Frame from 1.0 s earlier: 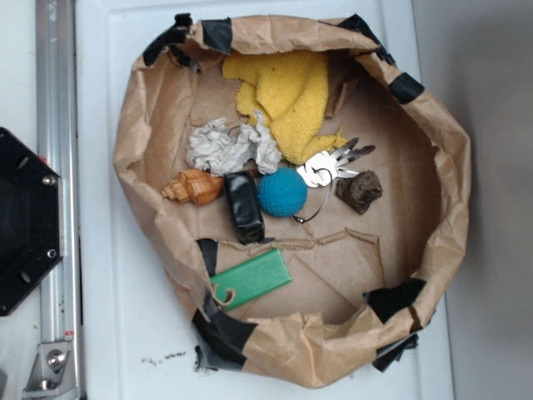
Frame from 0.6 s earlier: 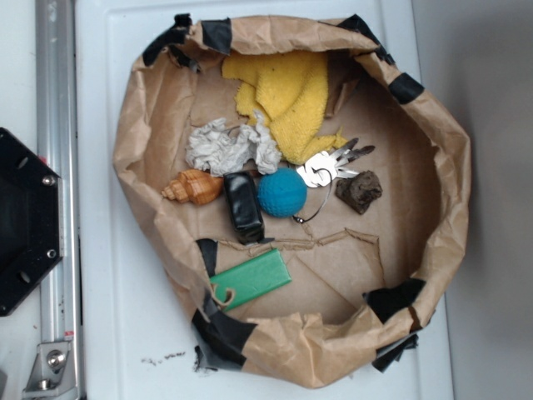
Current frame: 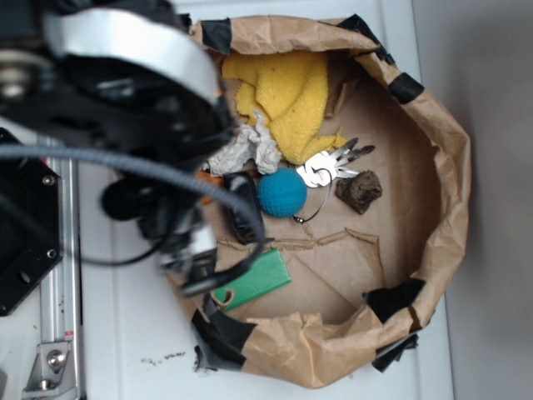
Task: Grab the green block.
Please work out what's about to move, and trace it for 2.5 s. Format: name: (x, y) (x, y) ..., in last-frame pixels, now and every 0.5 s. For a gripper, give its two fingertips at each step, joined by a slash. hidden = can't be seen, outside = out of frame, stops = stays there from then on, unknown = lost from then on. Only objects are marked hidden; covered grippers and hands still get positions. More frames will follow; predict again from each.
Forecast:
green block: (247, 280) (247, 280) (247, 280) (247, 280) (259, 243) (273, 197)
black robot gripper: (185, 265)/(153, 208) (278, 255)/(246, 198) (263, 297)/(236, 237) (258, 301)/(242, 259) (267, 263)/(256, 223) (278, 222)/(270, 175)

